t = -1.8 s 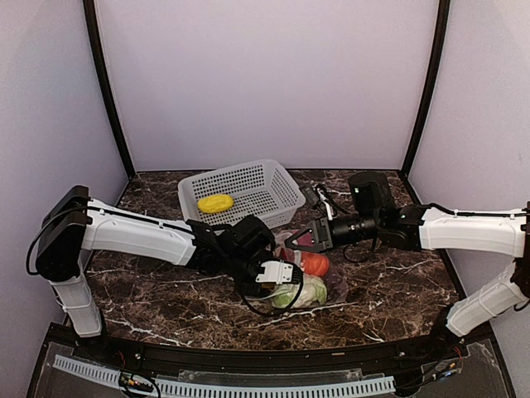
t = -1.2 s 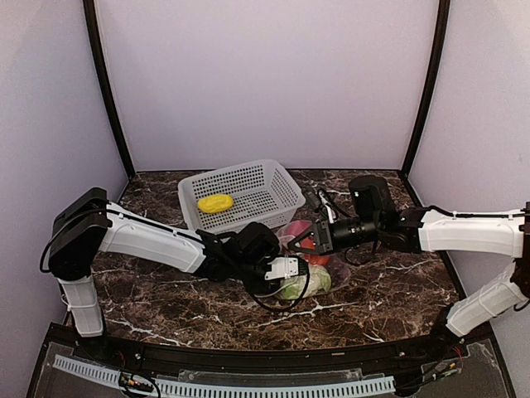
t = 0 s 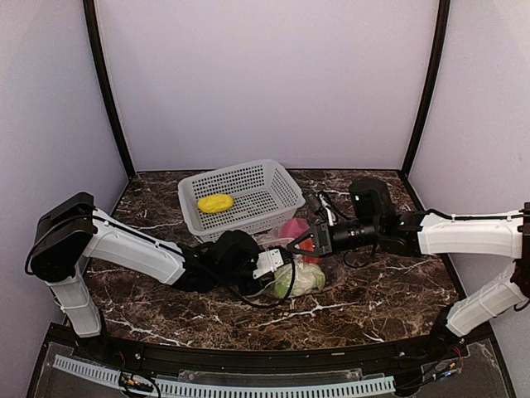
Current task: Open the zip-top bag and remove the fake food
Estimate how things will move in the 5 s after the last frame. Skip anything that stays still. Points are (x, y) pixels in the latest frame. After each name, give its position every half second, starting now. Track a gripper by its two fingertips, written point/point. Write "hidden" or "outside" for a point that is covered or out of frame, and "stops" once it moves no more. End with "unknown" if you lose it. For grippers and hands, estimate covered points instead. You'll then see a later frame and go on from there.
clear dotted zip-top bag: (298, 260) (296, 260) (296, 260) (293, 262) (295, 274) (292, 276) (290, 275) stops
yellow toy corn: hidden hidden hidden (273, 267) (272, 272) (268, 272) (247, 249) (228, 198) (240, 167) (261, 184) (257, 186)
toy cauliflower: (299, 279) (297, 277) (296, 278) (294, 282) (300, 296) (300, 298) (295, 296) (290, 294) stops
orange toy pumpkin: (310, 250) (309, 250) (306, 251) (304, 254) (311, 267) stops
red toy bell pepper: (296, 232) (296, 231) (296, 231) (291, 232) (295, 244) stops
dark purple toy grapes: (332, 269) (331, 269) (330, 269) (328, 272) (331, 286) stops
robot's left gripper: (264, 256)/(272, 278) (260, 251)/(271, 274) (263, 260)/(271, 275) (258, 262)/(263, 273) (259, 267)/(263, 279) (259, 265)/(264, 276) (231, 259)/(237, 270) (205, 192)/(213, 197) (226, 169)/(234, 171) (250, 185)/(257, 186) (246, 188)/(255, 188)

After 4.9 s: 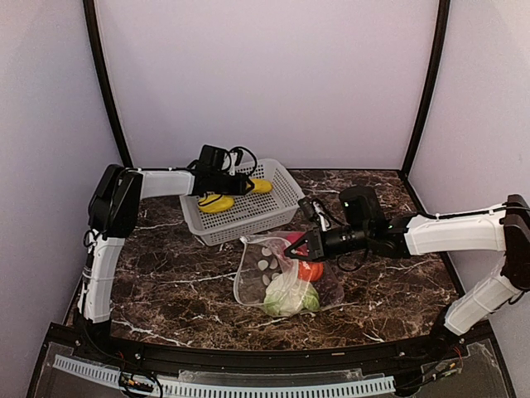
clear dotted zip-top bag: (287, 275) (287, 275) (287, 275) (287, 274) (289, 274) (292, 276) (295, 278) (297, 278) stops
red toy bell pepper: (294, 246) (294, 246) (293, 247) (292, 248) (291, 248) (291, 250) (291, 252) (289, 253) (288, 255) (290, 259) (291, 260)
robot's left gripper: (246, 187)/(254, 187) (237, 185)/(260, 185) (197, 157)/(224, 158) (223, 217)/(241, 247) (259, 264)/(263, 290) (276, 275)/(273, 309) (281, 281)/(276, 317) (283, 288)/(280, 311) (274, 295)/(275, 299) (262, 288)/(263, 289) (275, 277)/(276, 305)
robot's right gripper: (286, 252)/(286, 252) (286, 252)/(286, 252) (287, 252)/(287, 252) (285, 247)/(285, 247) (283, 247)/(283, 247) (281, 250)/(281, 250) (279, 257)/(279, 257) (281, 263)/(281, 263) (287, 264)/(287, 264) (297, 264)/(297, 264) (297, 263)/(297, 263)

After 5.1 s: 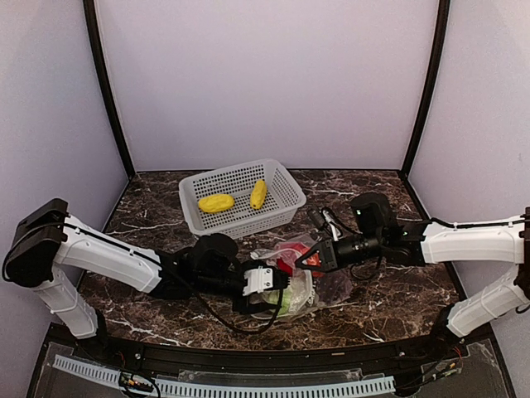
toy cauliflower: (286, 294) (291, 291) (282, 285) (279, 272) (268, 211) (254, 181) (263, 200) (261, 206) stops
orange toy pumpkin: (311, 264) (313, 264) (311, 265) (302, 278) (291, 300) (291, 300) (291, 300) (292, 299) (293, 297) stops
robot's left gripper: (279, 279)/(279, 307) (285, 285)/(286, 300) (270, 287)/(271, 293) (262, 270)/(262, 276) (253, 196)/(255, 200) (251, 183)/(254, 186) (262, 198)/(268, 204) (254, 182)/(267, 198) (247, 222)/(256, 248) (264, 270)/(265, 299) (287, 274)/(286, 303)
robot's right gripper: (297, 263)/(297, 263) (297, 264)/(297, 264) (300, 268)/(300, 268) (298, 266)/(298, 266) (297, 266)/(297, 266) (297, 265)/(297, 265) (296, 264)/(296, 264) (292, 262)/(292, 262) (286, 257)/(286, 257) (282, 257)/(282, 257) (281, 257)/(281, 257)

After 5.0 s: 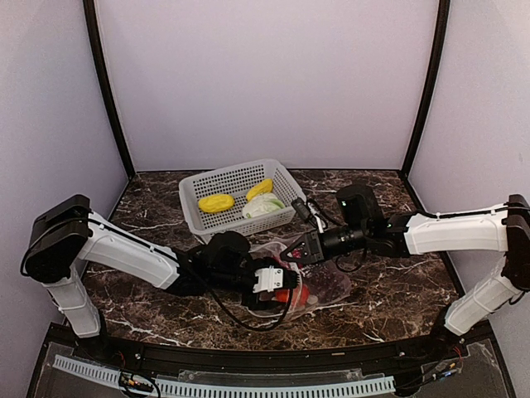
orange toy pumpkin: (292, 294) (290, 297) (287, 295) (272, 286) (256, 227) (231, 185) (242, 181) (239, 192) stops
robot's left gripper: (288, 275)/(287, 304) (296, 281)/(292, 310) (294, 282)/(292, 303) (273, 276)/(272, 299) (255, 218)/(262, 238) (225, 180)/(239, 188) (237, 178)/(251, 184) (230, 178)/(248, 186) (227, 163)/(246, 179) (250, 237)/(258, 265) (265, 264)/(271, 282)

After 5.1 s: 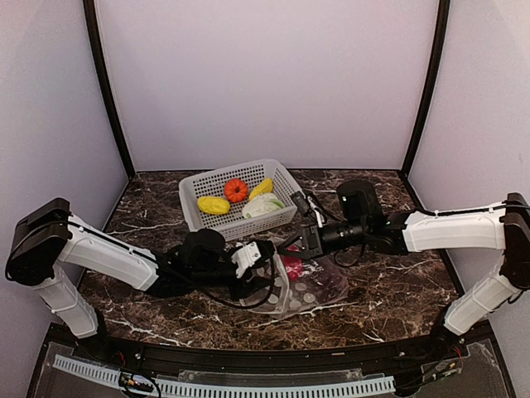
clear dotted zip-top bag: (294, 279) (292, 277) (292, 275) (291, 274) (290, 274) (287, 278) (285, 279) (286, 276) stops
red toy bell pepper: (288, 263) (288, 261) (289, 260) (288, 260) (285, 260) (277, 265) (269, 266) (251, 258) (232, 249) (209, 177) (215, 200)
dark purple toy grapes: (327, 285) (324, 285) (323, 285) (322, 285) (321, 284) (319, 289) (316, 291) (315, 291) stops
robot's left gripper: (265, 264)/(273, 281) (267, 258)/(278, 277) (265, 255)/(280, 276) (263, 256)/(280, 277) (264, 256)/(282, 276) (266, 257)/(287, 280) (269, 261)/(287, 283) (257, 257)/(272, 284) (239, 242)/(252, 270) (207, 170)/(231, 180) (209, 197)/(232, 206)
robot's right gripper: (279, 250)/(281, 250) (300, 226)/(312, 227) (314, 237)/(329, 240) (313, 245)/(321, 246) (311, 244)/(311, 244) (294, 262)/(294, 262) (291, 264)/(291, 264) (308, 252)/(308, 252) (316, 253)/(316, 253) stops

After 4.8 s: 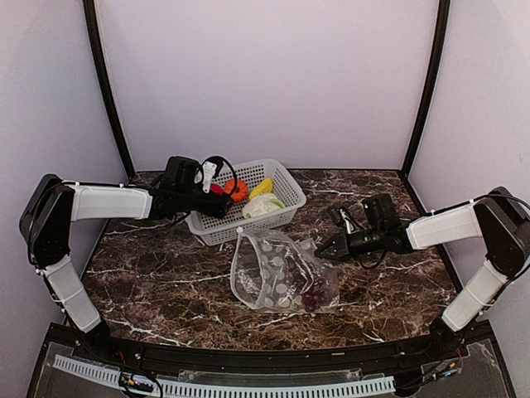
clear dotted zip-top bag: (283, 274) (283, 274) (283, 274) (282, 274) (283, 275) (283, 277) (274, 284) (273, 284) (274, 280) (284, 274) (291, 269)
red toy bell pepper: (214, 197) (215, 207) (215, 217) stops
dark purple toy grapes: (311, 294) (311, 294) (311, 294) (311, 295) (311, 295) (309, 294) (303, 297) (301, 298) (286, 298) (271, 283) (260, 272)
robot's left gripper: (210, 193)/(233, 202) (210, 197)/(236, 207) (209, 202)/(232, 218) (229, 248)/(240, 273) (242, 264)/(250, 287) (267, 264)/(274, 292) (279, 270)/(285, 302) (284, 281)/(286, 294) (269, 283)/(270, 287) (254, 273)/(255, 277) (240, 255)/(242, 258)
robot's right gripper: (316, 253)/(316, 253) (316, 254)/(316, 254) (316, 254)/(316, 254) (313, 250)/(320, 253) (320, 262)/(325, 264) (315, 272)/(315, 272) (297, 281)/(297, 281) (295, 279)/(295, 279) (309, 268)/(309, 268) (323, 269)/(323, 269) (329, 269)/(329, 269)

